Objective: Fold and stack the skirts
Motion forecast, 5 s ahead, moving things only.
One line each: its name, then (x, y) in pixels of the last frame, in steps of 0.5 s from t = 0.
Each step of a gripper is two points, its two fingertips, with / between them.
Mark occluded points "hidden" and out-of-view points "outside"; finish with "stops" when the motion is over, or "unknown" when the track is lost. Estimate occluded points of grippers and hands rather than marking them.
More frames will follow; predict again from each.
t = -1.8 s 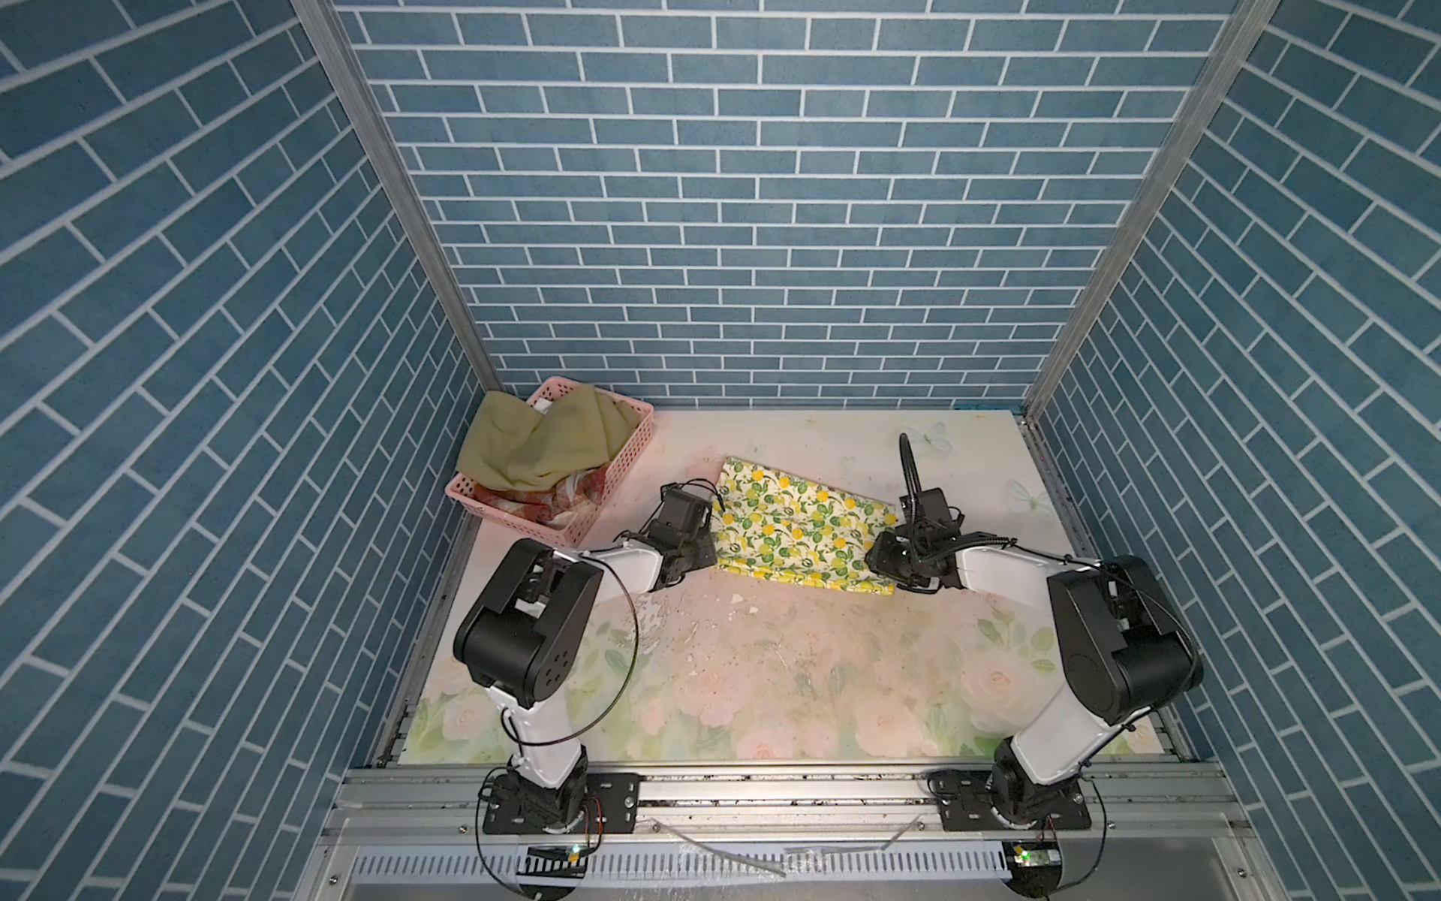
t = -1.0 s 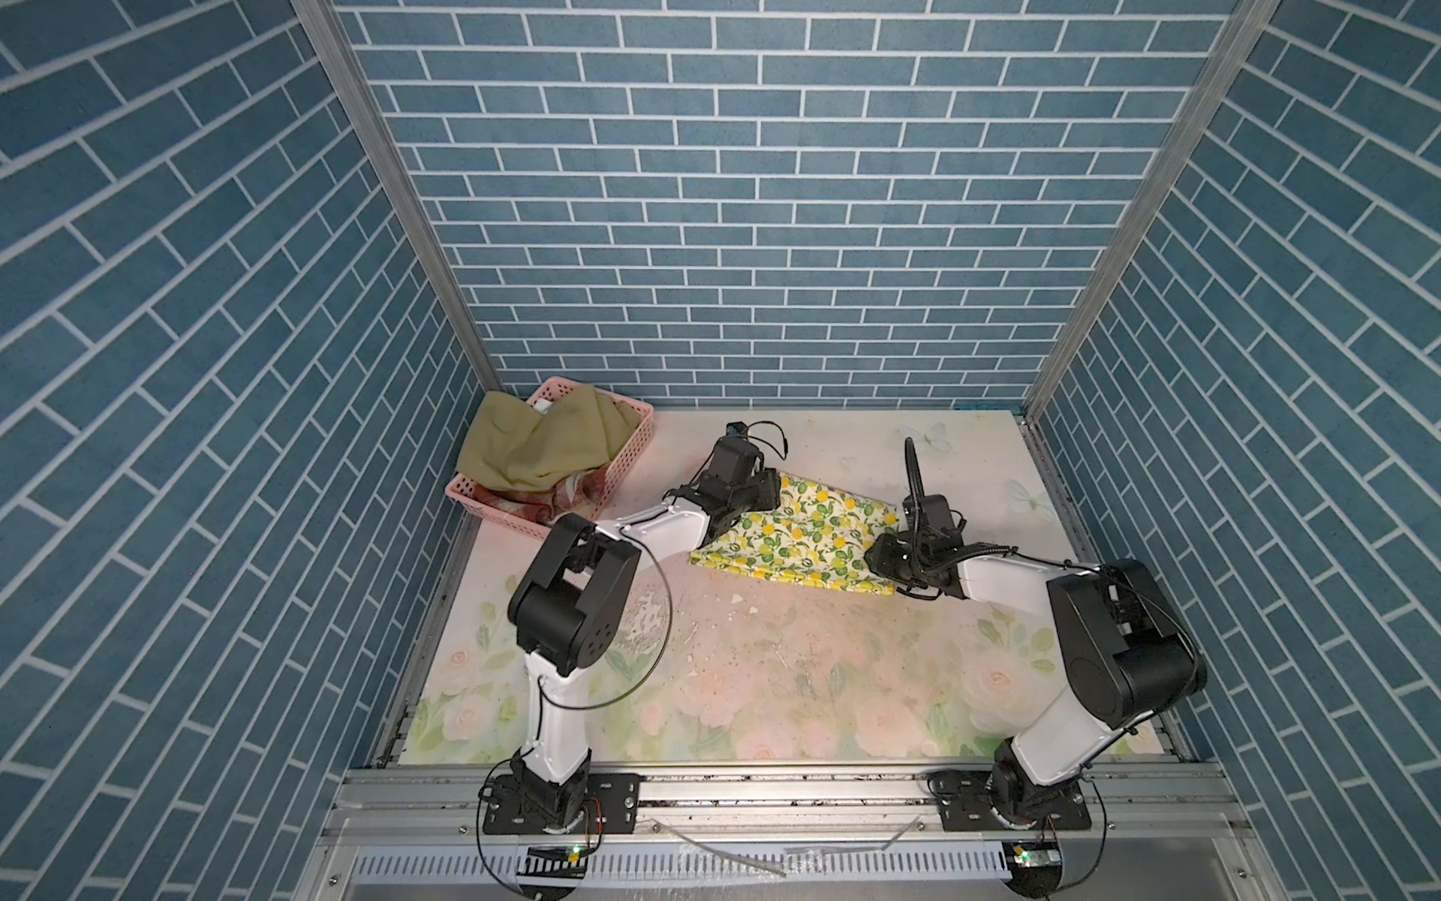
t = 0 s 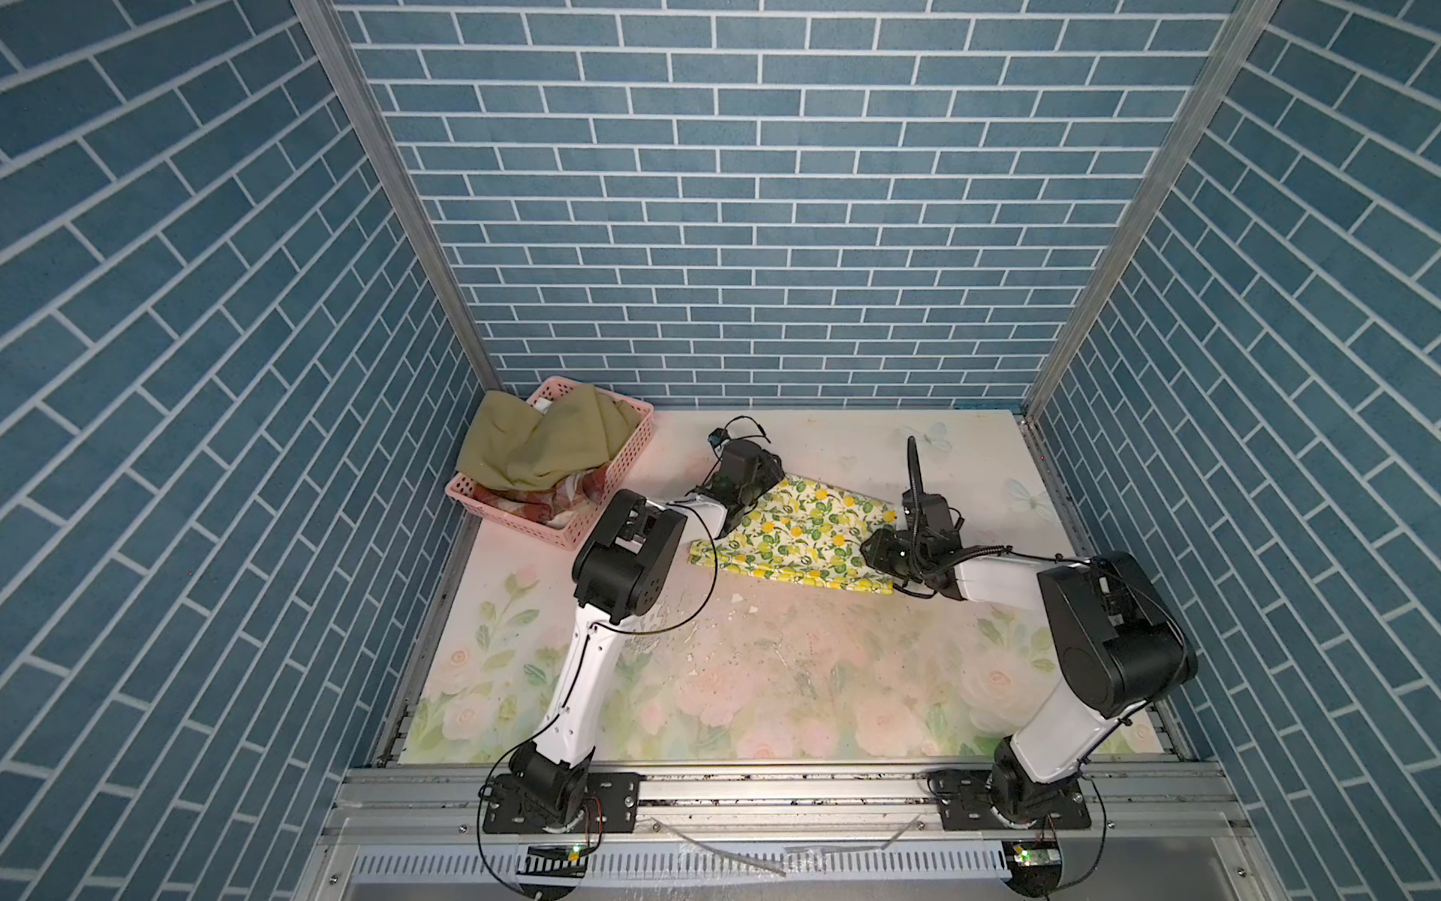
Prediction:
robot's left gripper: (758, 473)/(777, 458) (734, 472)/(750, 456) (730, 475)/(745, 459) (729, 477)/(744, 461) (729, 478)/(744, 462) (721, 484)/(749, 465) (702, 501)/(742, 494) (685, 534)/(724, 536) (695, 528)/(723, 530) (699, 527)/(726, 529) (718, 527)/(744, 530)
robot's right gripper: (862, 551)/(878, 557) (877, 566)/(897, 574) (823, 476)/(853, 487) (784, 465)/(811, 480) (852, 475)/(877, 495) (890, 495)/(923, 512) (883, 545)/(915, 563) (876, 541)/(904, 558) (870, 534)/(890, 546) (878, 547)/(880, 547) (880, 534)/(882, 535)

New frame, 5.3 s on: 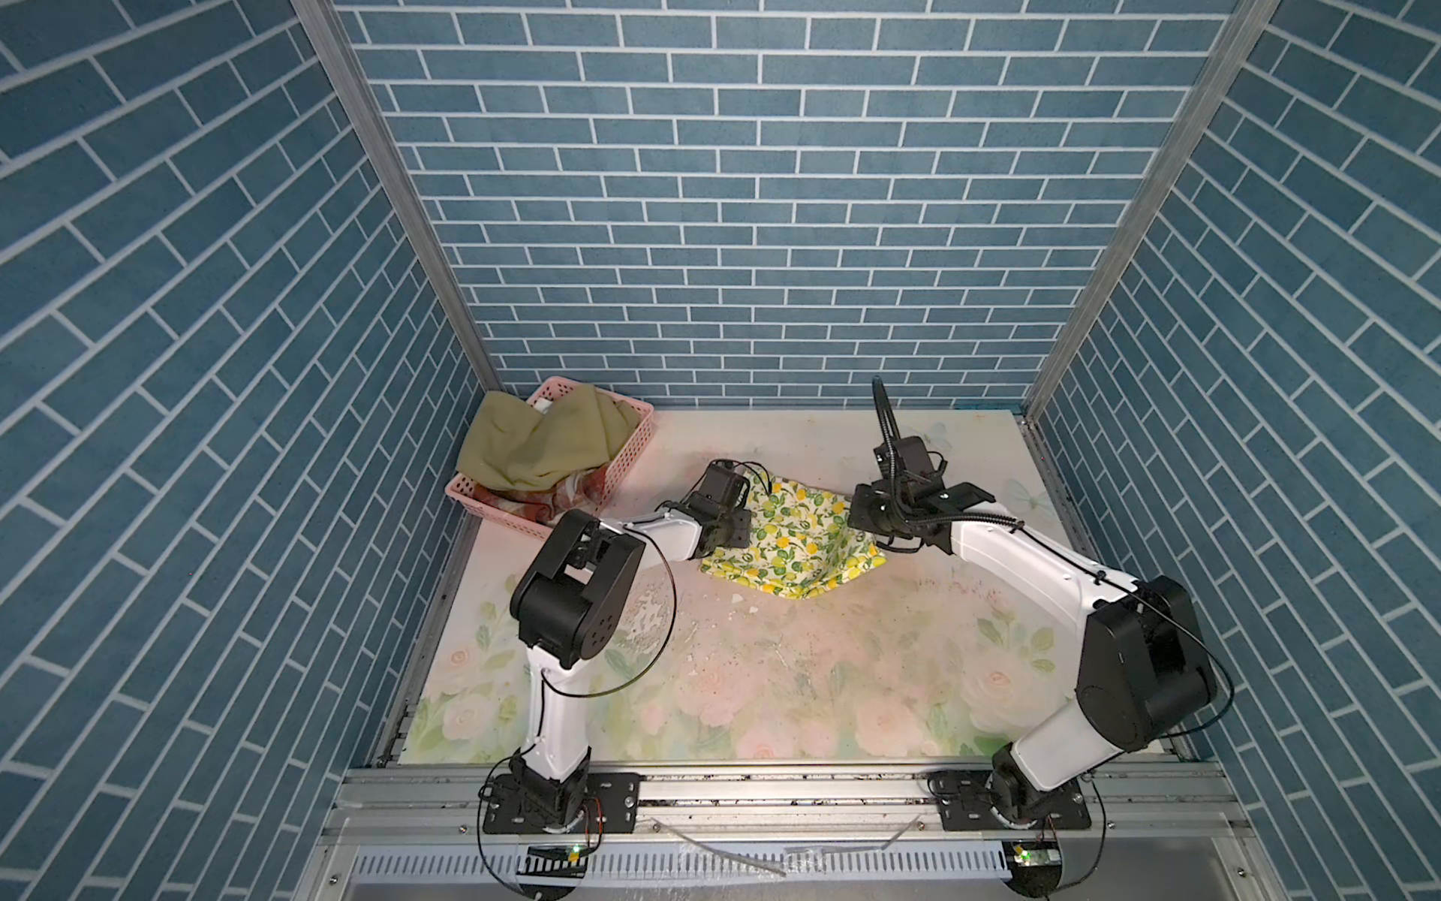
lemon print skirt: (793, 536) (788, 539) (791, 541) (821, 541) stops
robot's left gripper: (720, 528)/(747, 530) (728, 534)/(753, 534) (735, 537)/(759, 536) (773, 555)/(800, 555) (751, 571)/(784, 574) (736, 552)/(764, 549) (749, 539)/(775, 535) (763, 528)/(778, 525) stops
robot's right gripper: (854, 511)/(856, 511) (773, 495)/(780, 497) (798, 472)/(826, 483) (858, 493)/(888, 509) (851, 501)/(878, 525) (842, 506)/(866, 532) (839, 513)/(860, 538) (846, 524)/(848, 526) (832, 499)/(834, 500) (804, 490)/(808, 492) (791, 469)/(814, 488)

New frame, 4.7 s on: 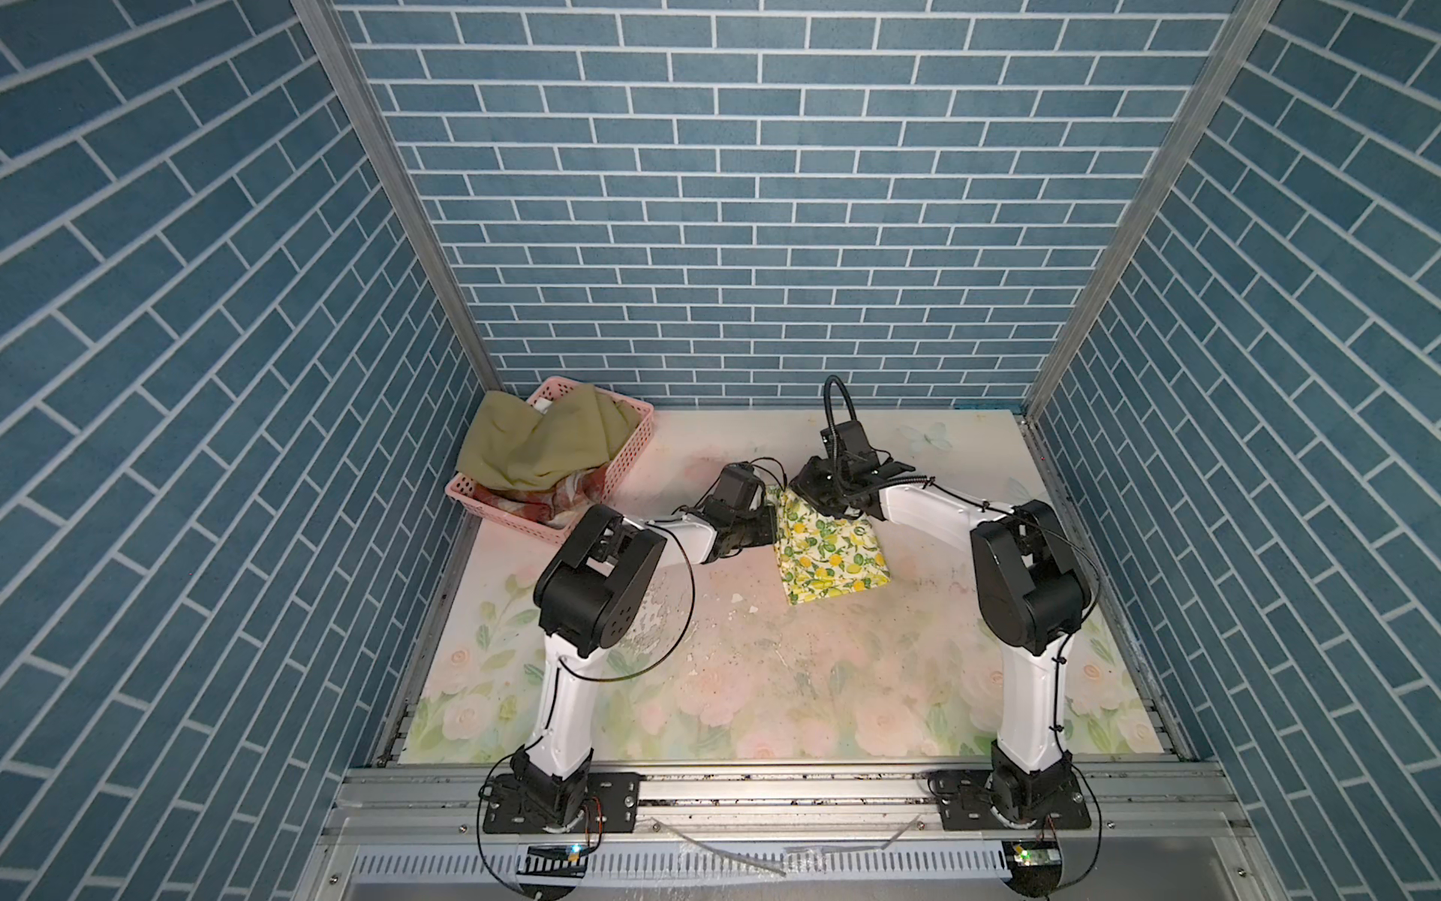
robot's left gripper: (772, 529)/(772, 529) (771, 530)/(772, 530) (743, 547)/(769, 545) (766, 496)/(797, 503) (784, 501)/(794, 505) (796, 487)/(797, 488) (774, 488)/(776, 488) (747, 503)/(772, 502) (750, 494)/(782, 494) (789, 500)/(814, 506) (786, 508)/(787, 508)
robot's right gripper: (789, 483)/(803, 494) (819, 474)/(844, 494) (858, 519)/(891, 528) (863, 528)/(896, 537) (863, 522)/(895, 530) (871, 524)/(902, 531) (872, 525)/(904, 532) (862, 532)/(898, 539) (846, 506)/(883, 512) (851, 502)/(884, 509) (843, 468)/(854, 473)

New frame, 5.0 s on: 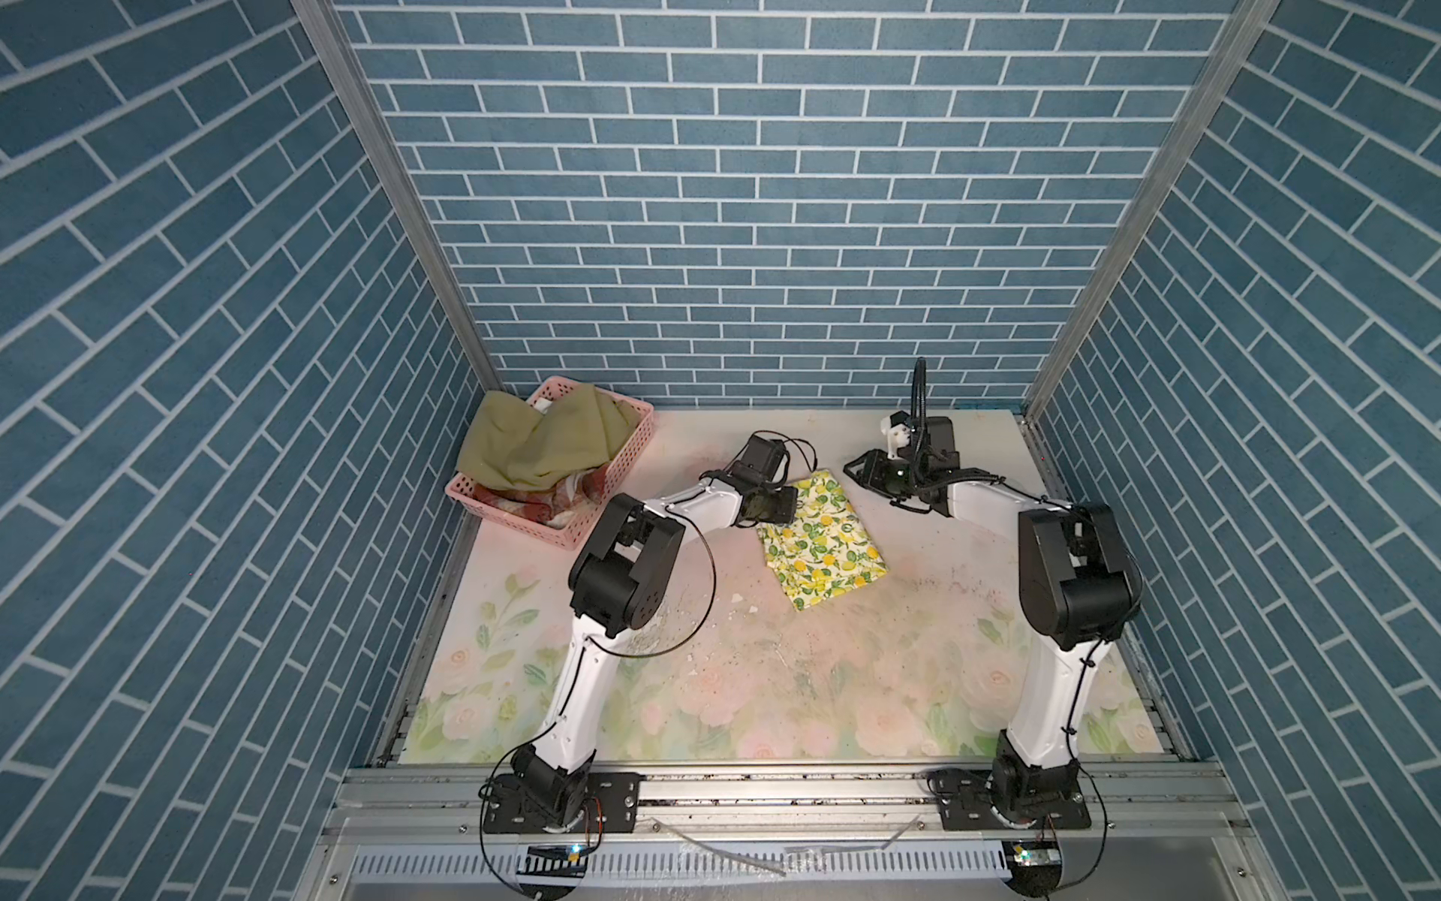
lemon print skirt: (819, 538) (819, 538) (819, 538) (819, 538) (819, 539) (818, 540) (822, 535) (834, 523) (846, 510) (895, 481) (947, 456)
robot's left gripper: (786, 508)/(787, 508) (786, 509)/(787, 509) (784, 510)/(785, 510) (784, 510)/(785, 510) (772, 485)/(797, 485) (754, 507)/(779, 508) (759, 504)/(762, 504) (760, 502)/(763, 502) (748, 501)/(788, 501) stops
robot's right gripper: (843, 468)/(854, 473) (815, 470)/(820, 475) (830, 512)/(834, 516) (855, 551)/(862, 556) (848, 487)/(874, 496) (825, 490)/(852, 496) (817, 481)/(840, 484) (815, 482)/(827, 483) (829, 482)/(831, 483) (961, 459)/(963, 461) (1022, 449)/(1023, 452)

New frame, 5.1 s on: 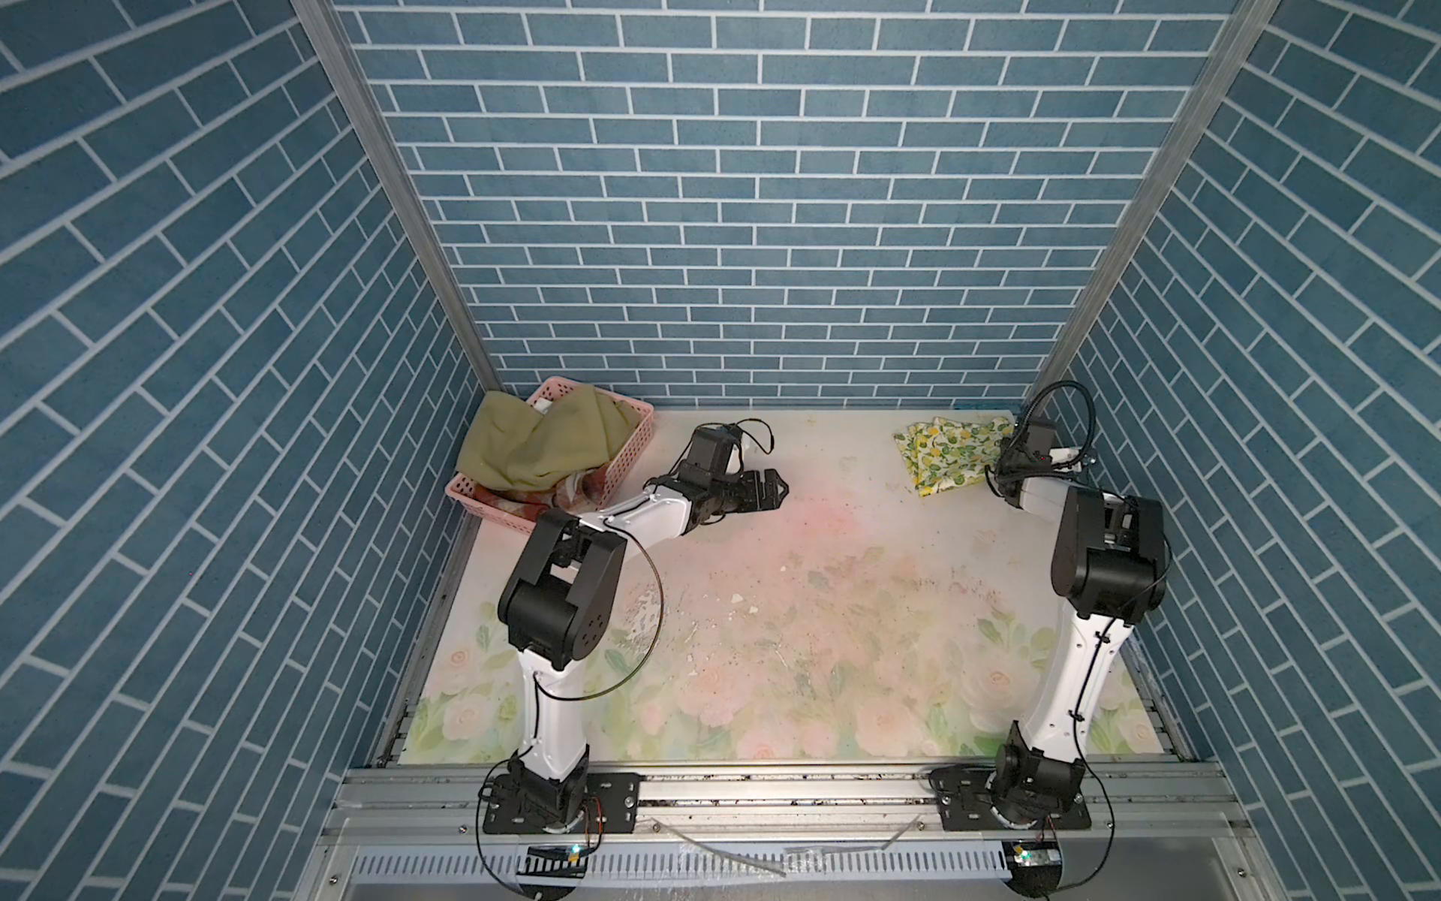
olive green skirt: (543, 439) (543, 439) (543, 439) (543, 439) (543, 439) (544, 438) (557, 425) (577, 405) (673, 476) (775, 554) (771, 554)
robot's left gripper: (746, 494)/(787, 489) (745, 497)/(786, 491) (724, 484)/(770, 481) (663, 429)/(721, 428) (535, 461)/(593, 447) (514, 480)/(563, 456) (546, 451)/(548, 450) (585, 336)/(588, 335) (748, 436)/(752, 436) (710, 489)/(752, 490) (676, 541)/(720, 540)
robot's right gripper: (1026, 453)/(1026, 456) (1015, 465)/(1016, 467) (1024, 451)/(1034, 495) (945, 466)/(982, 490) (845, 509)/(879, 505) (833, 516)/(862, 506) (831, 516)/(859, 507) (841, 514)/(870, 506) (919, 481)/(957, 485) (876, 534)/(916, 533) (823, 589)/(862, 576)

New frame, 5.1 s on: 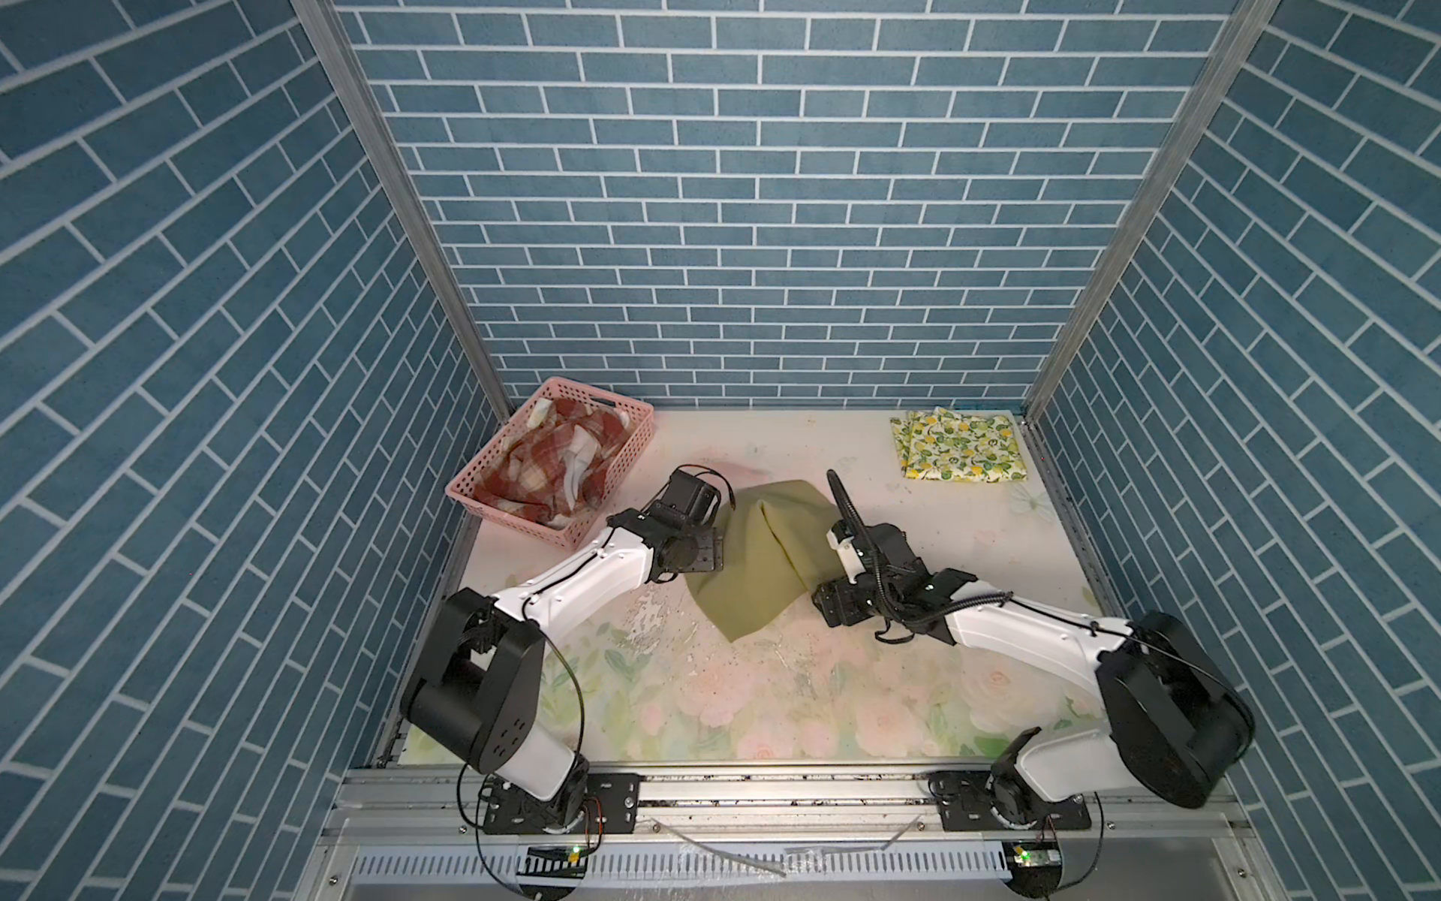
olive green skirt: (770, 554) (769, 554) (768, 552) (770, 549) (787, 540) (824, 520) (803, 541) (791, 547) stops
robot's left gripper: (672, 553)/(715, 552) (674, 586)/(716, 581) (733, 592)/(772, 609) (732, 615)/(767, 639) (742, 617)/(744, 618) (710, 482)/(713, 483) (712, 498)/(715, 498) (717, 493)/(720, 493) (710, 490)/(713, 491) stops
robot's right gripper: (815, 598)/(854, 583) (844, 568)/(845, 568) (872, 526)/(874, 526) (882, 522)/(883, 523) (891, 513)/(892, 513) (925, 472)/(927, 472) (898, 490)/(939, 496) (814, 575)/(841, 561) (763, 612)/(788, 592) (765, 582)/(767, 580) (814, 526)/(816, 526)

